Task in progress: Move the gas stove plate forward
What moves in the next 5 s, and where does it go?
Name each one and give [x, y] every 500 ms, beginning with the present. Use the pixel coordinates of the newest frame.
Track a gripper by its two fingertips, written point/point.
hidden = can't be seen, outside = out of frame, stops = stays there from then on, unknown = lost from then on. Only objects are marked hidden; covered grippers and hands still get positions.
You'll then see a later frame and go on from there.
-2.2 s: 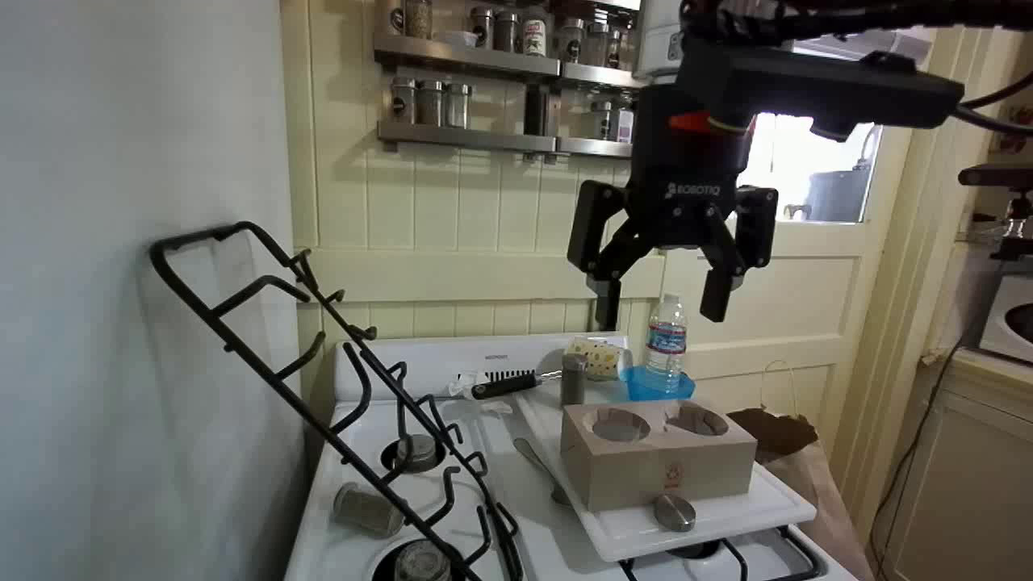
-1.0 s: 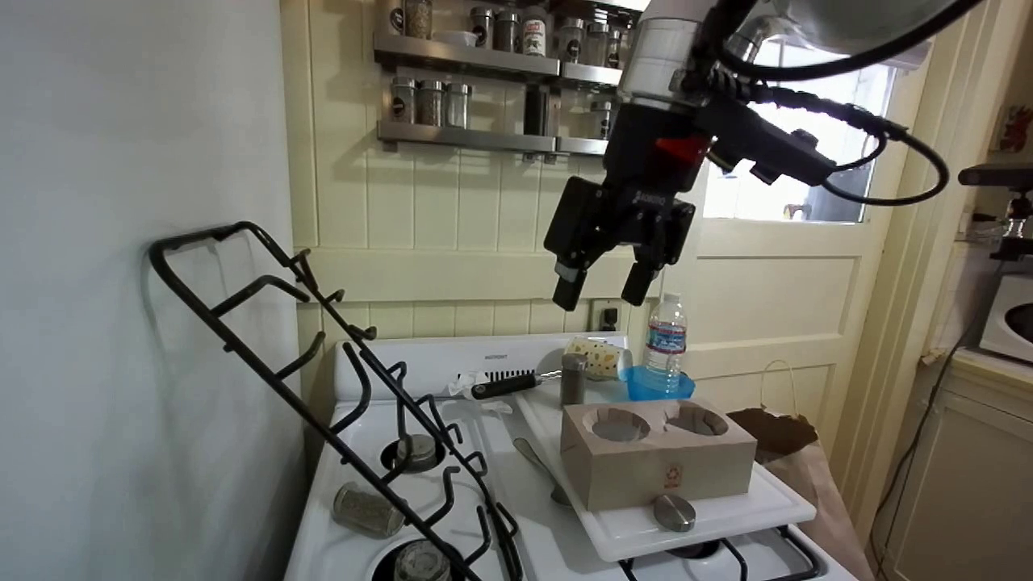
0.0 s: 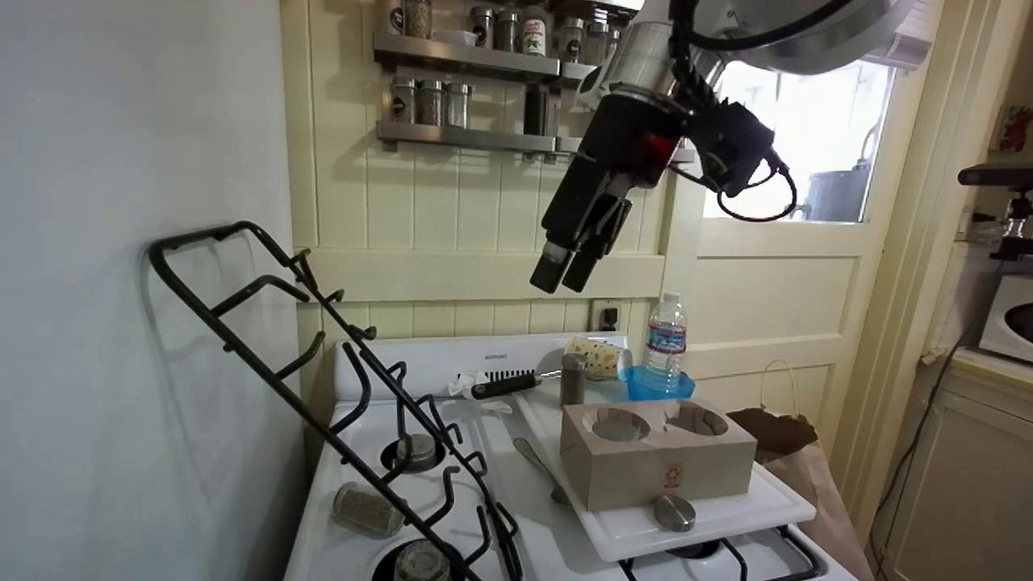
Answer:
gripper: [570, 290]/[544, 292] [529, 299]/[531, 313] [491, 294]/[486, 305] [459, 312]/[442, 327] [427, 360]/[407, 389] [409, 368]/[387, 399] [391, 388]/[381, 409] [380, 389]/[378, 393] [380, 378]/[378, 382] [385, 281]/[380, 281] [391, 267]/[385, 267]

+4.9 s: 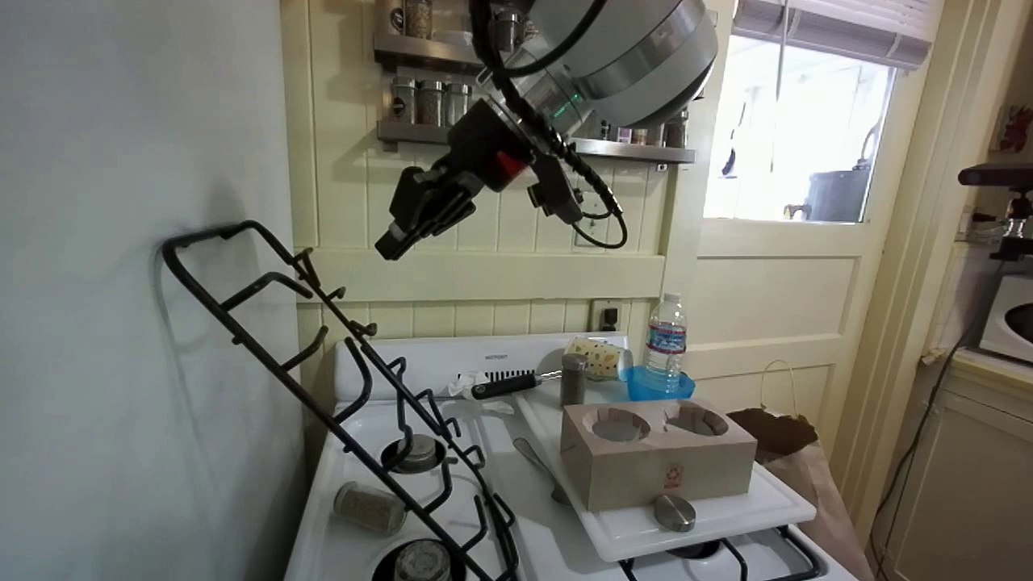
black metal stove grate: [355, 400] [355, 400] [355, 400] [355, 400] [355, 400] [355, 400] [357, 399] [358, 395] [358, 386] [362, 311] [390, 283]
gripper: [387, 255]/[382, 255] [444, 343]/[428, 351] [461, 364]/[438, 384] [455, 378]/[459, 406] [452, 389]/[431, 397] [433, 398]/[388, 390] [396, 413]/[351, 403] [375, 418]/[358, 415] [381, 404]/[376, 403] [380, 327]/[375, 324] [393, 276]/[389, 271]

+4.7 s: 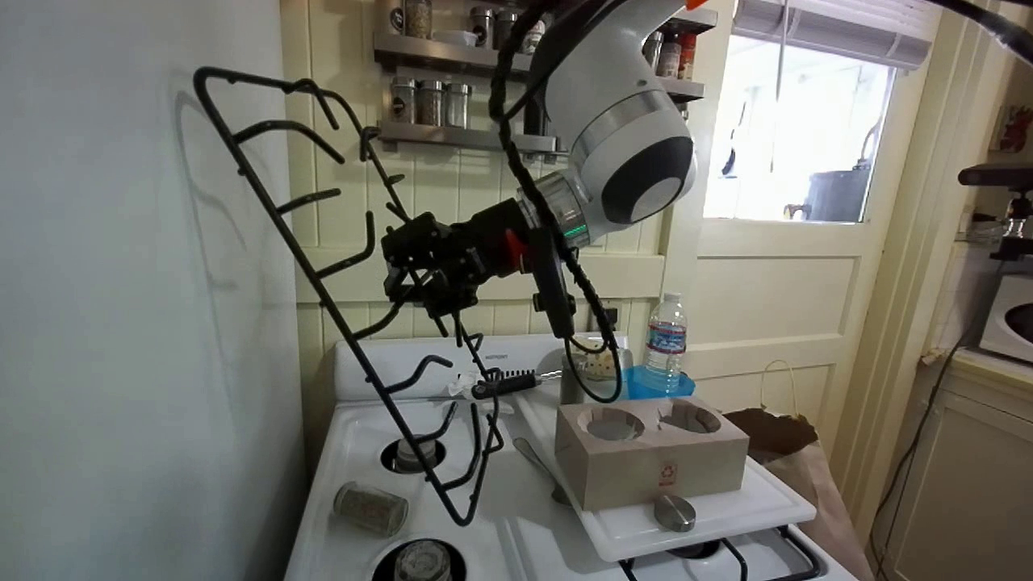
black metal stove grate: [363, 286] [403, 281] [438, 277] [439, 275] [443, 276] [450, 280] [432, 301] [410, 338] [406, 344] [409, 334] [415, 324]
round metal lid: [675, 512] [675, 512] [676, 513] [689, 522] stops
glass spice jar: [370, 510] [370, 510] [370, 510] [370, 510] [370, 510] [370, 510] [370, 510] [371, 511] [375, 506] [381, 496] [385, 492]
gripper: [378, 305]/[374, 300] [410, 271]/[407, 266] [431, 268]/[428, 263] [426, 266]/[423, 260] [412, 240]/[410, 235] [424, 254]/[421, 250] [414, 273]/[411, 269] [385, 316]/[382, 312] [394, 325]/[391, 321] [396, 320]/[394, 316] [407, 307]/[405, 303]

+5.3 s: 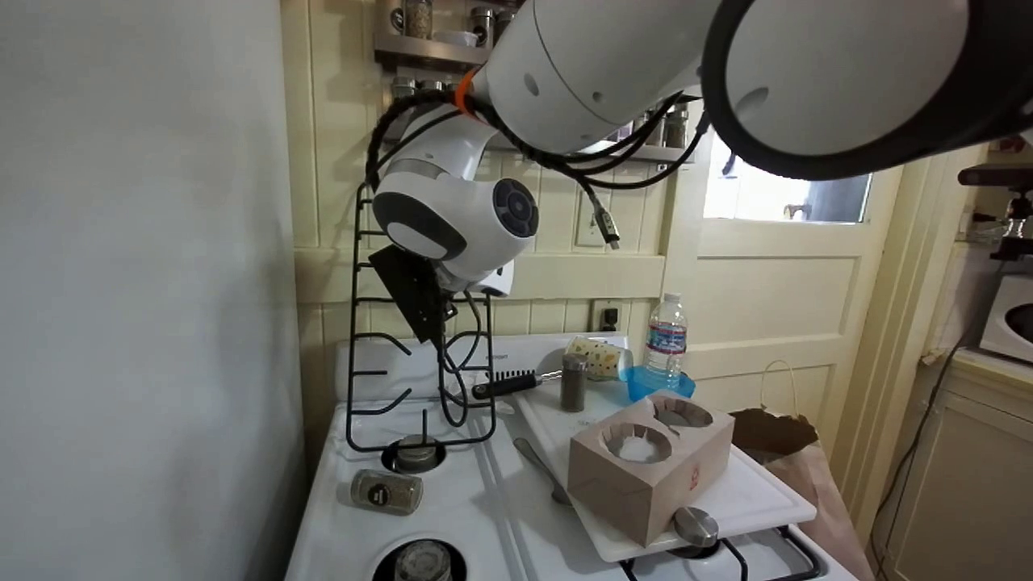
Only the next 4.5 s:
black metal stove grate: [421, 316] [418, 294] [418, 290] [414, 294] [412, 299] [410, 302] stops
gripper: [412, 300]/[410, 296] [411, 279]/[409, 275] [412, 280]/[409, 276] [404, 282]/[401, 278] [400, 289]/[397, 286] [399, 294]/[396, 291] [398, 299]/[395, 295] [406, 305]/[388, 283] [421, 313]/[391, 274] [428, 311]/[398, 271]

